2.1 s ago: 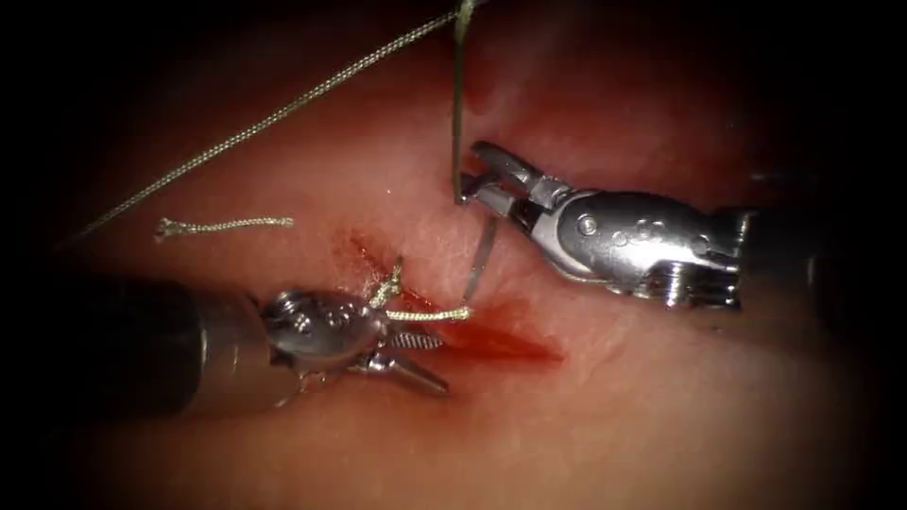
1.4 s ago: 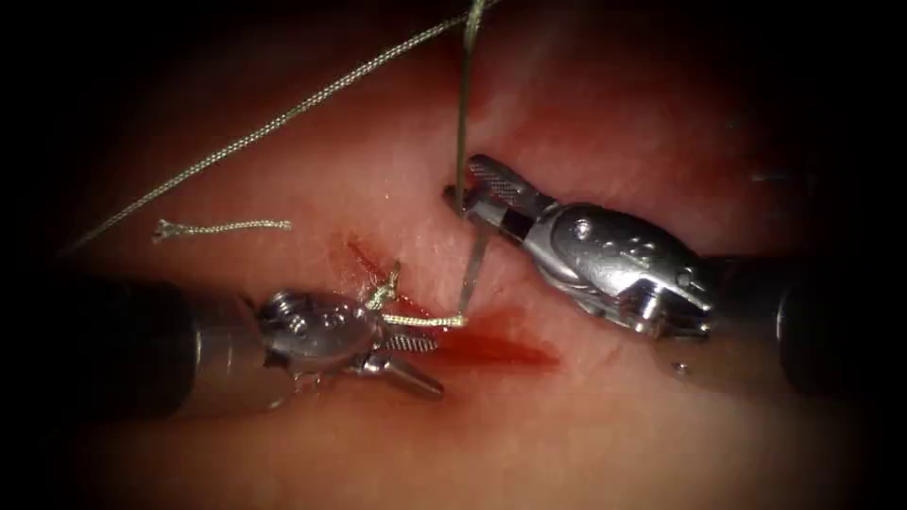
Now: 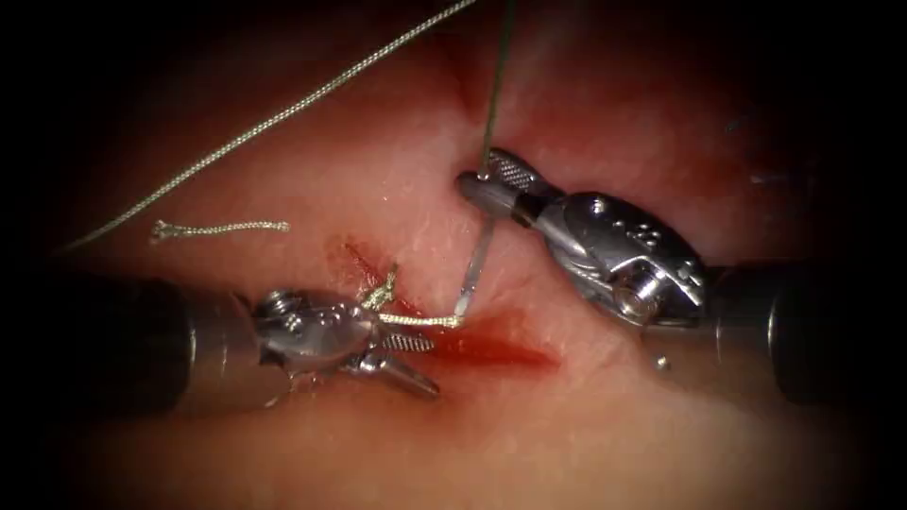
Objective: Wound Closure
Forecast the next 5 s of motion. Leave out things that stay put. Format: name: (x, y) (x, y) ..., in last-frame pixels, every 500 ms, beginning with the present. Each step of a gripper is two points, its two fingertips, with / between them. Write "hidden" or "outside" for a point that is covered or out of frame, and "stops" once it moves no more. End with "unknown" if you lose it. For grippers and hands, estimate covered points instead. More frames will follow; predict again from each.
curved metal suture needle: (479, 246) (479, 242) (478, 238) (473, 241) (474, 238) (476, 237) (466, 242) (455, 247) (445, 252) (446, 265) (447, 278)
long green braided suture thread: (319, 92) (315, 91) (308, 89) (305, 89) (309, 90) (315, 91) (311, 101) (308, 111) (305, 120) (320, 138) (335, 155)
left gripper: (432, 344)/(439, 394) (426, 344)/(432, 392) (422, 343)/(428, 391) (421, 344)/(428, 391) (419, 345)/(426, 392) (417, 347)/(425, 392) (420, 352)/(427, 399) (424, 357)/(429, 405) stops
right gripper: (488, 152)/(456, 181) (490, 150)/(455, 176) (488, 149)/(452, 173) (480, 153)/(445, 178) (484, 157)/(448, 178) (488, 162)/(449, 178) (474, 171)/(443, 194) (461, 180)/(437, 209) (448, 190)/(431, 224) (450, 206)/(430, 241) (452, 221)/(429, 258)

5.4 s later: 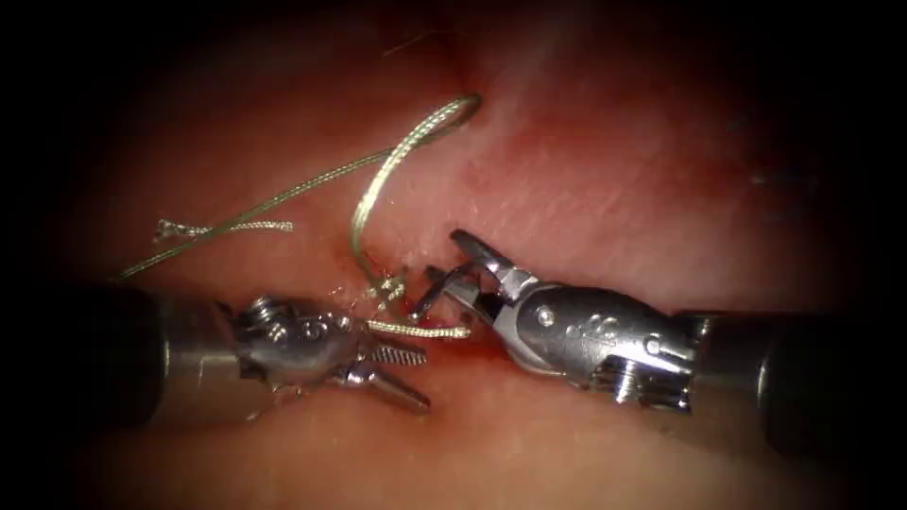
curved metal suture needle: (448, 289) (449, 299) (453, 303) (467, 284) (481, 264) (493, 250) (501, 246) (510, 241) (517, 229) (519, 227) (523, 221)
long green braided suture thread: (347, 169) (363, 168) (378, 163) (388, 143) (398, 123) (411, 109) (429, 106) (446, 102) (453, 96) (451, 91) (461, 90)
right gripper: (453, 234)/(428, 272) (454, 248)/(431, 284) (458, 254)/(437, 288) (473, 228)/(455, 265) (488, 202)/(473, 241) (500, 184)/(486, 222) (508, 175)/(493, 211) (516, 167)/(500, 200) (524, 159)/(509, 191) (526, 153)/(509, 187) (537, 150)/(521, 184)

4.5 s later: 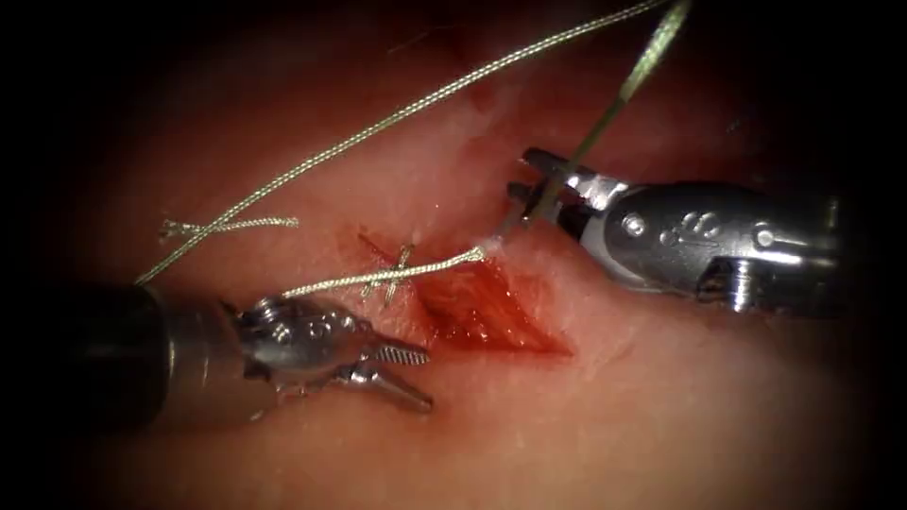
curved metal suture needle: (519, 227) (523, 221) (514, 222) (480, 243) (480, 241) (472, 245) (457, 258) (446, 272) (449, 287) (454, 288) (460, 285)
long green braided suture thread: (451, 91) (461, 90) (435, 90) (327, 94) (306, 95) (324, 110) (365, 135) (391, 151) (360, 134) (357, 125) (360, 118)
left gripper: (428, 358)/(432, 407) (429, 359)/(432, 407) (428, 360)/(432, 409) (428, 361)/(432, 411) (427, 361)/(431, 411) (417, 357)/(420, 405) (400, 350)/(402, 396) (388, 344)/(387, 389) (391, 341)/(387, 394) (416, 334)/(405, 397) (448, 327)/(427, 398)
right gripper: (526, 153)/(509, 187) (537, 150)/(521, 184) (534, 144)/(519, 179) (483, 150)/(468, 187) (490, 143)/(466, 172) (480, 166)/(459, 188) (461, 209)/(447, 224) (451, 241)/(443, 256) (481, 228)/(467, 278) (500, 225)/(487, 283) (516, 224)/(505, 284)

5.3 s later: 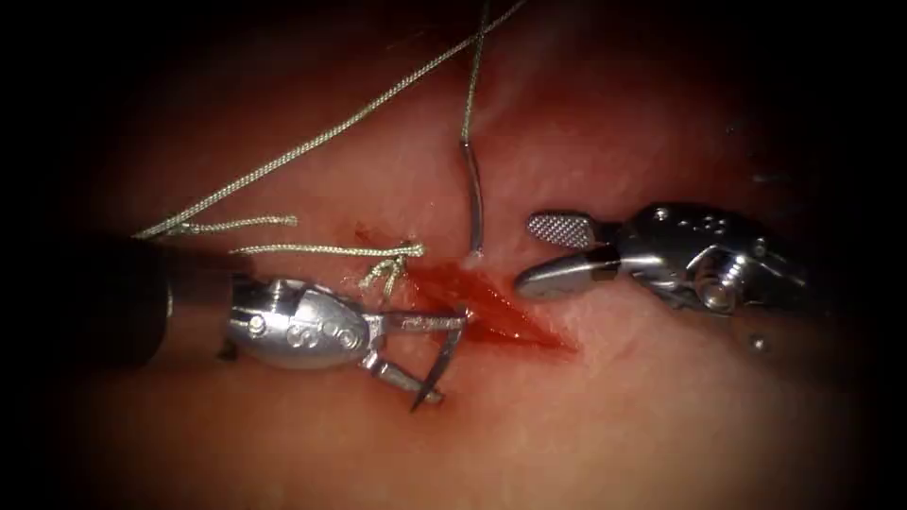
curved metal suture needle: (463, 283) (480, 268) (461, 268) (434, 271) hidden (496, 229) (522, 255) (524, 265) (527, 275) (519, 286) (537, 283)
long green braided suture thread: (361, 113) (367, 126) (366, 140) (362, 153) (354, 164) (333, 150) (347, 147) (358, 146) (368, 144) (354, 146) (376, 146)
left gripper: (466, 323)/(441, 399) (466, 332)/(456, 371) (428, 334)/(415, 371) (380, 334)/(360, 377) (421, 21)/(419, 34) (471, 303)/(465, 346) (513, 358)/(509, 397) (517, 370)/(512, 407) (522, 381)/(516, 418) (503, 344)/(478, 503) (407, 327)/(387, 385)
right gripper: (526, 224)/(516, 285) (521, 227)/(509, 291) (516, 250)/(503, 319) (510, 278)/(497, 353) (517, 293)/(507, 371) (539, 273)/(520, 322) (548, 254)/(541, 282) (524, 254)/(517, 275) (500, 255)/(493, 268) (490, 248)/(483, 258) (524, 215)/(513, 234)

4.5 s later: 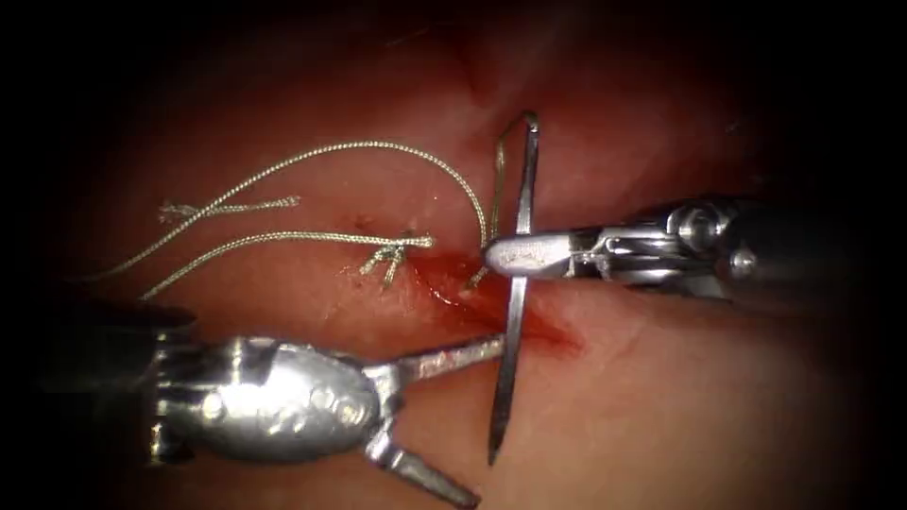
curved metal suture needle: (519, 286) (537, 283) (509, 272) (522, 237) (525, 208) (522, 203) (518, 211) (514, 208) (503, 211) (486, 231) (482, 230)
long green braided suture thread: (354, 146) (376, 146) (365, 144) (383, 134) (384, 141) (373, 147) (354, 150) (354, 154) (350, 159) (340, 160) (331, 155)
left gripper: (503, 344)/(478, 503) (407, 327)/(387, 385) (449, 305)/(442, 334) (466, 290)/(470, 312) (466, 319)/(466, 335) (427, 359)/(420, 377) (383, 385)/(374, 407) stops
right gripper: (490, 248)/(483, 258) (524, 215)/(513, 234) (505, 175)/(486, 203) (526, 137)/(504, 162) (527, 112)/(506, 135) (521, 110)/(502, 133) (518, 118)/(499, 142) (517, 120)/(495, 142) (505, 122)/(480, 144) (489, 153)/(465, 176) (484, 147)/(460, 169)

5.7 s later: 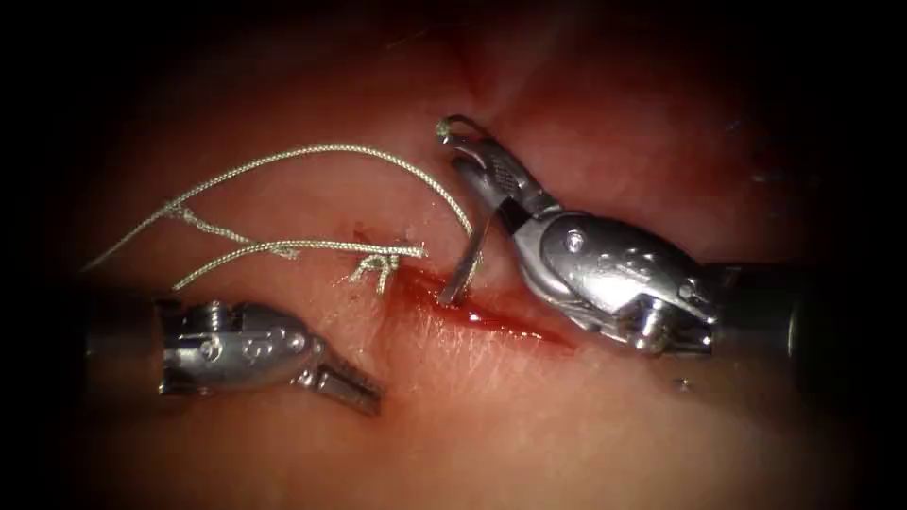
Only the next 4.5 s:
curved metal suture needle: (476, 229) (479, 227) (482, 224) (475, 223) (468, 224) (463, 227) (458, 230) (453, 238) (449, 250) (445, 261)
left gripper: (383, 392)/(377, 412) (394, 378)/(389, 395) (405, 363)/(401, 377) (405, 364)/(401, 379) (404, 367)/(400, 381) (401, 372)/(397, 384) (399, 377)/(394, 388) (395, 380)/(390, 391) (390, 381)/(385, 393) (385, 382)/(381, 395)
right gripper: (476, 139)/(453, 160) (485, 133)/(461, 154) (493, 127)/(468, 147) (484, 128)/(457, 148) (477, 134)/(447, 153) (471, 146)/(439, 164) (465, 158)/(431, 175) (461, 172)/(425, 188) (458, 186)/(422, 203) (455, 198)/(419, 215)

